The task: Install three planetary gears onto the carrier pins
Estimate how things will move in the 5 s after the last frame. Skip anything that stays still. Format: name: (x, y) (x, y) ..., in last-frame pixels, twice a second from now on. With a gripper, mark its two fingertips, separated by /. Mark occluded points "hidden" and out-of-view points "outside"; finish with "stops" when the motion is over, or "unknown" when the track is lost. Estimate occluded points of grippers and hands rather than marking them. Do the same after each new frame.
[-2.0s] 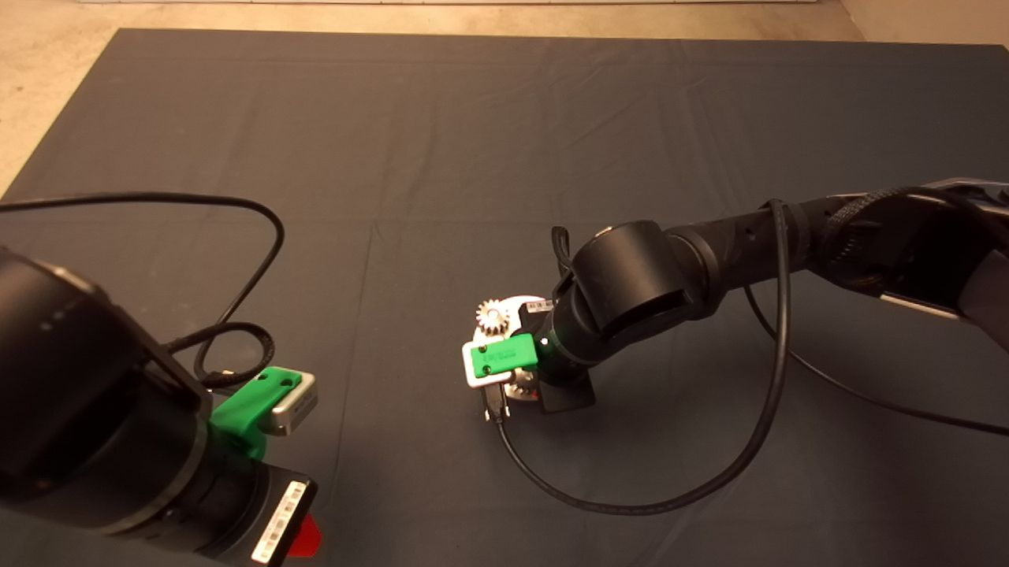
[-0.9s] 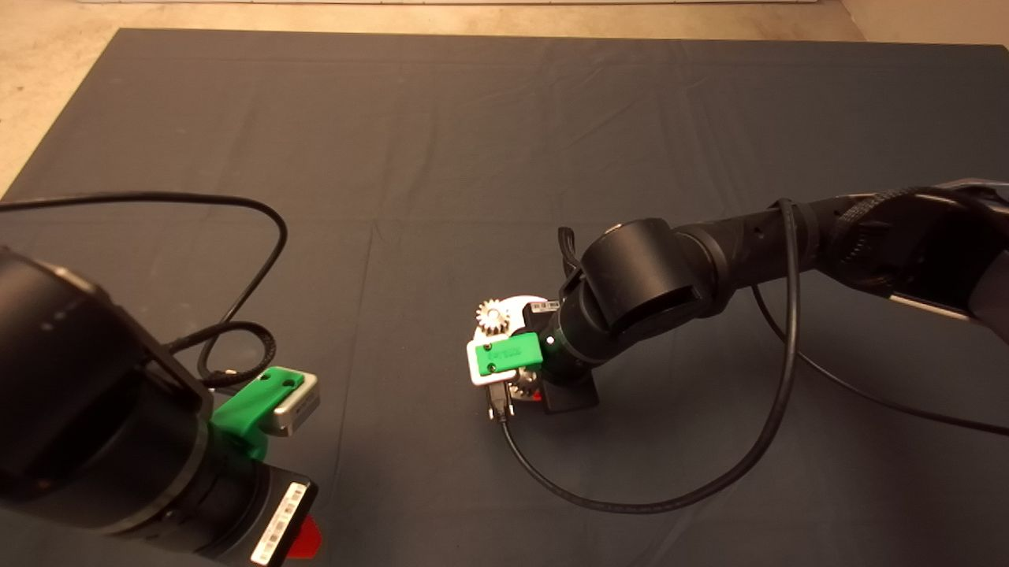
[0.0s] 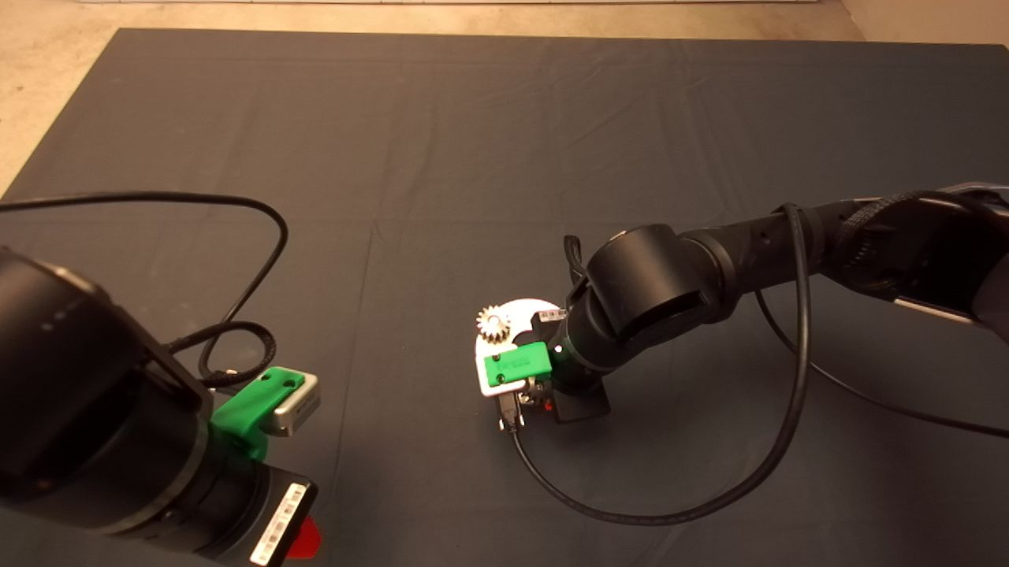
small metal planetary gear: (533, 394) (534, 395) (536, 396) (537, 398) (536, 399) (531, 398) (542, 383) (568, 378) (587, 387) (589, 389) hidden
robot's right gripper: (548, 403)/(541, 374) (549, 405)/(541, 376) (550, 405)/(542, 376) (551, 404)/(542, 375) (547, 412)/(537, 383) (543, 414)/(532, 384) (557, 378)/(550, 351) (581, 398)/(578, 370) (596, 407)/(597, 378) (595, 412)/(604, 387) (577, 414)/(596, 395)

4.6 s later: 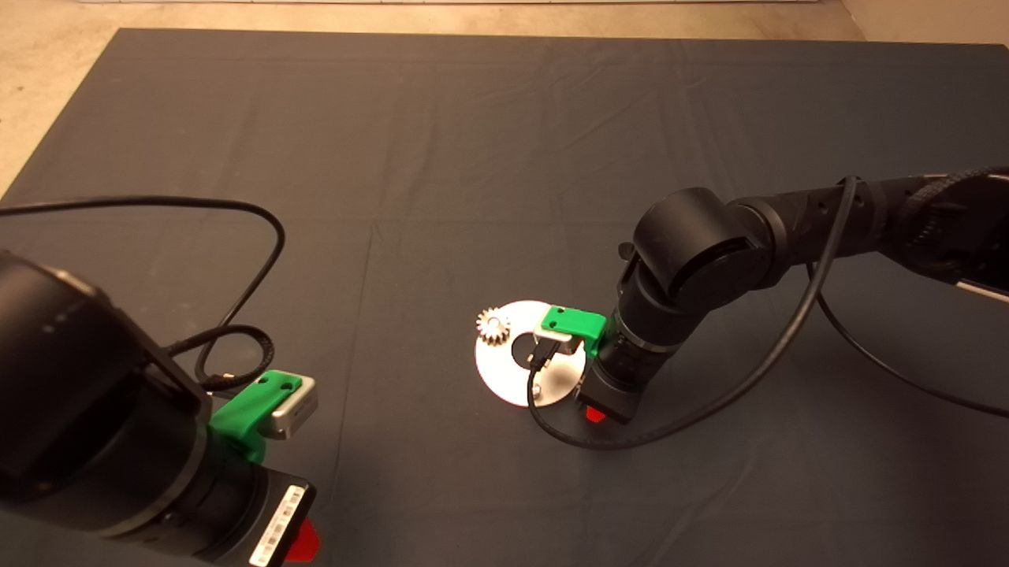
small metal planetary gear: (590, 389) hidden hidden hidden hidden hidden hidden (530, 381) stops
robot's right gripper: (593, 413)/(605, 390) (573, 415)/(591, 395) (534, 417)/(553, 395) (525, 413)/(544, 390) (537, 399)/(556, 378) (539, 408)/(557, 387) (535, 408)/(551, 385) (531, 399)/(547, 377) stops

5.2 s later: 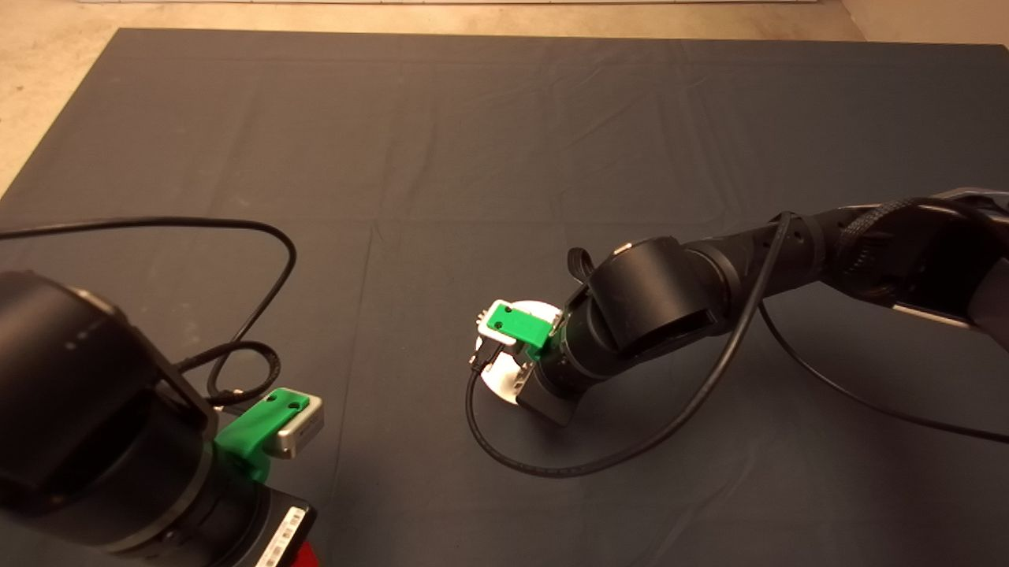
robot's left gripper: (235, 554)/outside (235, 555)/outside (235, 558)/outside (235, 564)/outside (235, 564)/outside (235, 565)/outside (235, 565)/outside outside stops

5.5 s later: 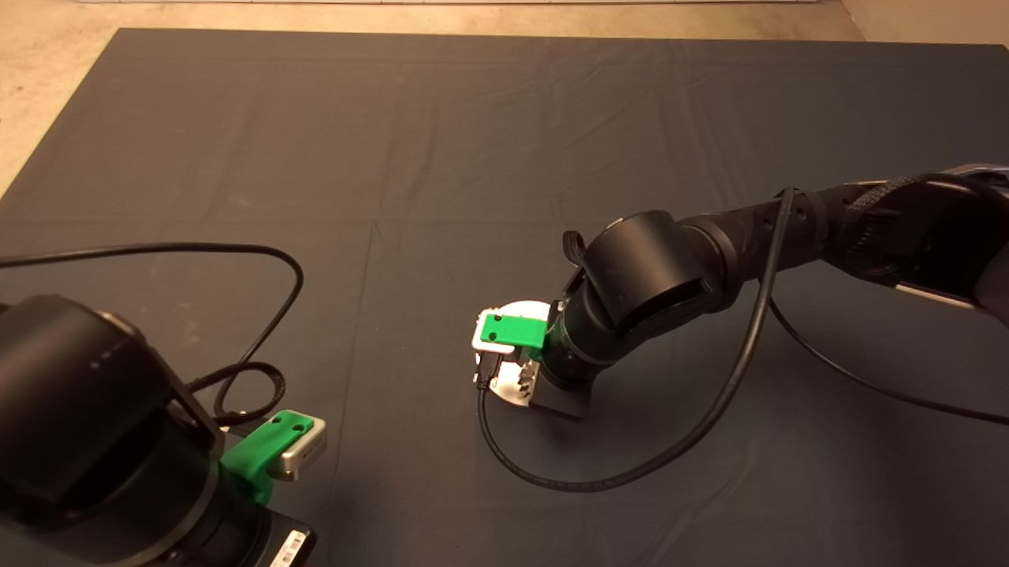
robot's right gripper: (538, 396)/(544, 368) (538, 406)/(544, 378) (538, 405)/(544, 377) (537, 403)/(542, 375) (535, 396)/(541, 369) (535, 396)/(540, 368) (534, 399)/(539, 372) (533, 401)/(538, 373) (532, 402)/(539, 369) (586, 341)/(599, 301) (870, 413)/(921, 395)

